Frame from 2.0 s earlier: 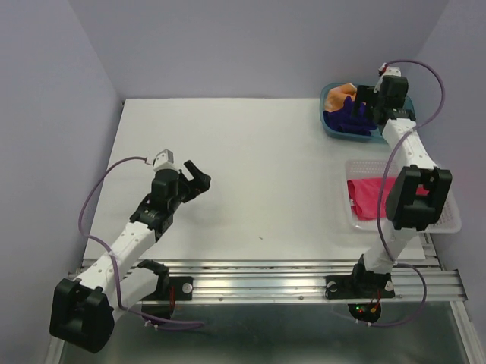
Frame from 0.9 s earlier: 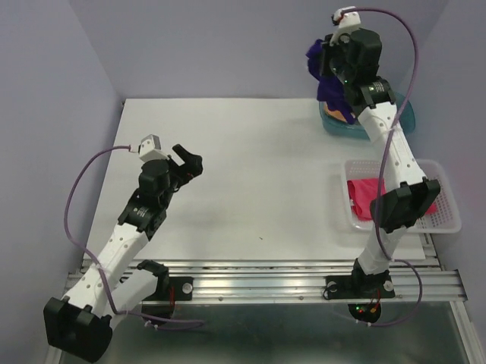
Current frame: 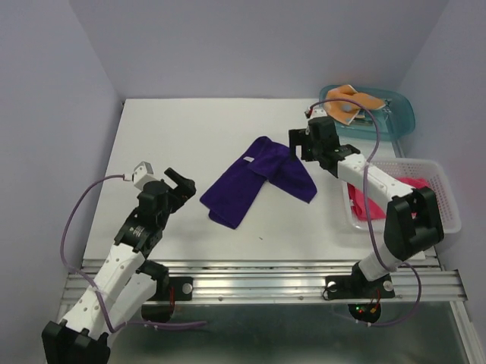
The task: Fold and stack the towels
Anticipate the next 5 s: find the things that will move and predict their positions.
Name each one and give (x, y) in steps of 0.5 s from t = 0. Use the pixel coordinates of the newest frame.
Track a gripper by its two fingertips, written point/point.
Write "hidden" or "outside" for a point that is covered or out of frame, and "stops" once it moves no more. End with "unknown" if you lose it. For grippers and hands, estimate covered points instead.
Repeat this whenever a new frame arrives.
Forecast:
purple towel: (254, 179) (254, 179) (254, 179) (245, 181) (242, 181) (240, 182) (240, 182) (240, 182) (240, 181) (235, 183) (242, 172)
robot's left gripper: (174, 196)/(193, 182) (190, 204)/(209, 192) (211, 212)/(225, 206) (197, 205)/(197, 205) (181, 199)/(201, 186) (221, 166)/(241, 160) (229, 169)/(247, 165) (238, 169)/(241, 168) (239, 162)/(239, 162) (247, 158)/(247, 158) (225, 114)/(225, 114)
robot's right gripper: (291, 152)/(316, 149) (265, 191)/(288, 183) (284, 195)/(309, 192) (294, 194)/(319, 195) (287, 194)/(311, 197) (296, 198)/(301, 199) (299, 197)/(299, 197) (299, 197)/(299, 197) (299, 197)/(299, 197) (288, 182)/(289, 182) (293, 120)/(293, 120)

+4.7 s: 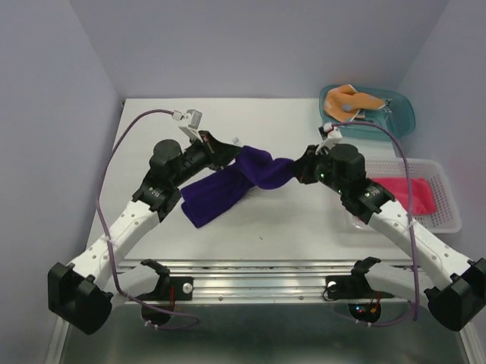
purple towel: (234, 181) (248, 164) (248, 142) (241, 149) (245, 177) (250, 199) (249, 175) (248, 174) (249, 186) (249, 195) (249, 197)
robot's left gripper: (241, 147)/(241, 147) (203, 96)/(203, 96) (197, 81)/(197, 81) (159, 98)/(159, 98) (165, 136)/(165, 136) (202, 114)/(202, 114) (202, 103)/(202, 103) (205, 107)/(205, 107) (206, 140)/(206, 140) (204, 176)/(204, 176) (207, 199)/(207, 199)
robot's right gripper: (287, 165)/(287, 165) (304, 94)/(304, 94) (281, 80)/(281, 80) (306, 94)/(306, 94) (316, 129)/(316, 129) (283, 107)/(283, 107) (287, 105)/(287, 105) (279, 109)/(279, 109) (280, 146)/(280, 146) (281, 172)/(281, 172) (284, 199)/(284, 199)

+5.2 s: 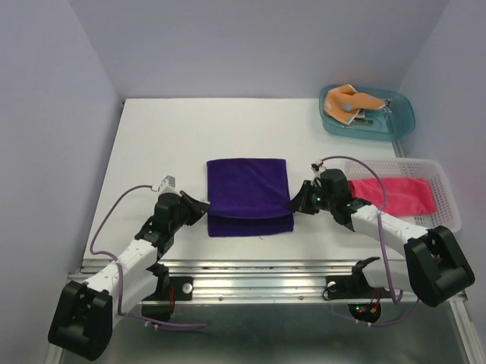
purple towel: (249, 197) (250, 199) (251, 200) (251, 201) (251, 201) (251, 201) (251, 201) (253, 196) (253, 194) (254, 202) (254, 208)
robot's left gripper: (208, 205)/(208, 205) (211, 214)/(211, 214) (212, 219)/(212, 219) (201, 223)/(217, 210) (194, 185)/(214, 173) (201, 175)/(214, 168) (208, 167)/(209, 167) (209, 165)/(209, 165) (210, 156)/(210, 156) (208, 179)/(208, 179) (209, 197)/(209, 197)
robot's right gripper: (285, 207)/(285, 207) (285, 216)/(285, 216) (285, 221)/(286, 221) (280, 217)/(299, 222) (274, 178)/(296, 180) (276, 163)/(294, 163) (281, 164)/(285, 164) (281, 158)/(281, 158) (281, 155)/(281, 155) (286, 172)/(286, 172) (291, 191)/(291, 191)

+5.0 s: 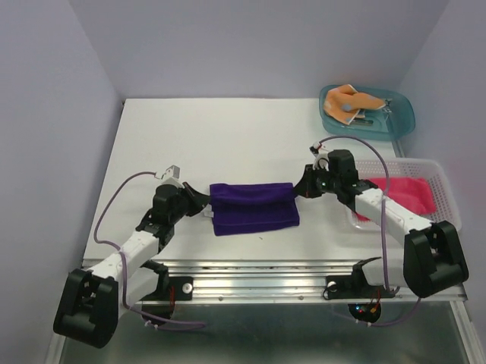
purple towel: (254, 208) (254, 210) (254, 211) (254, 211) (254, 211) (260, 209) (292, 200) (333, 181) (345, 168) (356, 170) (362, 177)
robot's left gripper: (209, 197)/(209, 197) (210, 210)/(210, 210) (204, 221)/(218, 212) (198, 213)/(214, 203) (197, 214)/(214, 204) (195, 208)/(213, 199) (196, 201)/(214, 192) (198, 202)/(217, 193) stops
robot's right gripper: (291, 191)/(291, 191) (293, 208)/(293, 208) (287, 216)/(303, 215) (287, 196)/(306, 197) (283, 212)/(296, 212) (294, 203)/(294, 203) (324, 186)/(324, 186) (360, 161)/(360, 161) (372, 145)/(372, 145) (390, 152)/(390, 152) (398, 169)/(398, 169)

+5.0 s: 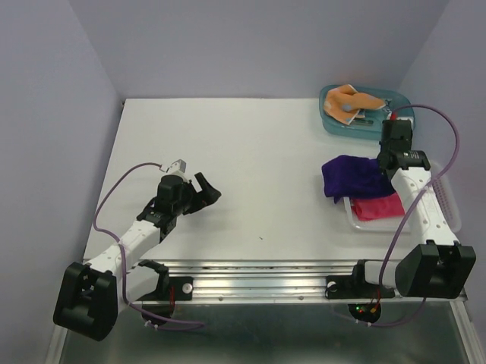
purple towel: (362, 177) (366, 179) (372, 182) (386, 192) (390, 189) (391, 194) stops
orange polka-dot towel: (352, 104) (352, 104) (352, 104) (352, 104) (352, 104) (352, 104) (352, 104) (352, 104) (352, 104) (352, 103) (337, 86)
robot's left gripper: (201, 201)/(219, 193) (201, 200)/(220, 193) (201, 200)/(220, 193) (201, 199)/(220, 192) (201, 201)/(220, 194) (201, 201)/(220, 194) (197, 194)/(217, 186) (194, 177)/(214, 168) (191, 176)/(212, 166) (191, 177)/(212, 167) (189, 173)/(210, 163)
robot's right gripper: (398, 169)/(398, 169) (408, 182)/(408, 182) (414, 186)/(414, 186) (421, 180)/(421, 180) (430, 176)/(430, 176) (414, 175)/(444, 177) (386, 117)/(414, 125) (325, 99)/(348, 102) (333, 104)/(354, 107) (350, 103)/(350, 103) (350, 84)/(350, 84)

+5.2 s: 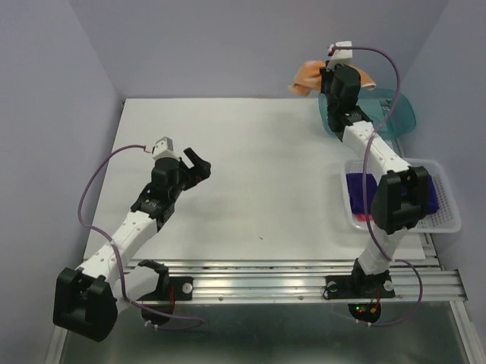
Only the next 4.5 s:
orange polka-dot towel: (329, 78) (284, 144) (266, 171) (266, 171) (266, 171) (266, 171) (266, 171) (265, 173) (258, 182) (252, 188)
robot's left gripper: (188, 174)/(209, 164) (181, 182)/(200, 172) (198, 199)/(216, 191) (227, 206)/(246, 201) (238, 200)/(255, 196) (240, 197)/(250, 196) (240, 197)/(248, 196) (245, 197)/(245, 197) (226, 209)/(226, 209) (222, 210)/(222, 210)
robot's right gripper: (329, 70)/(329, 70) (286, 133)/(310, 128) (304, 165)/(326, 167) (297, 186)/(317, 192) (304, 183)/(325, 191) (303, 184)/(325, 192) (304, 184)/(325, 192) (304, 184)/(326, 191) (298, 186)/(320, 191) (282, 199)/(305, 200)

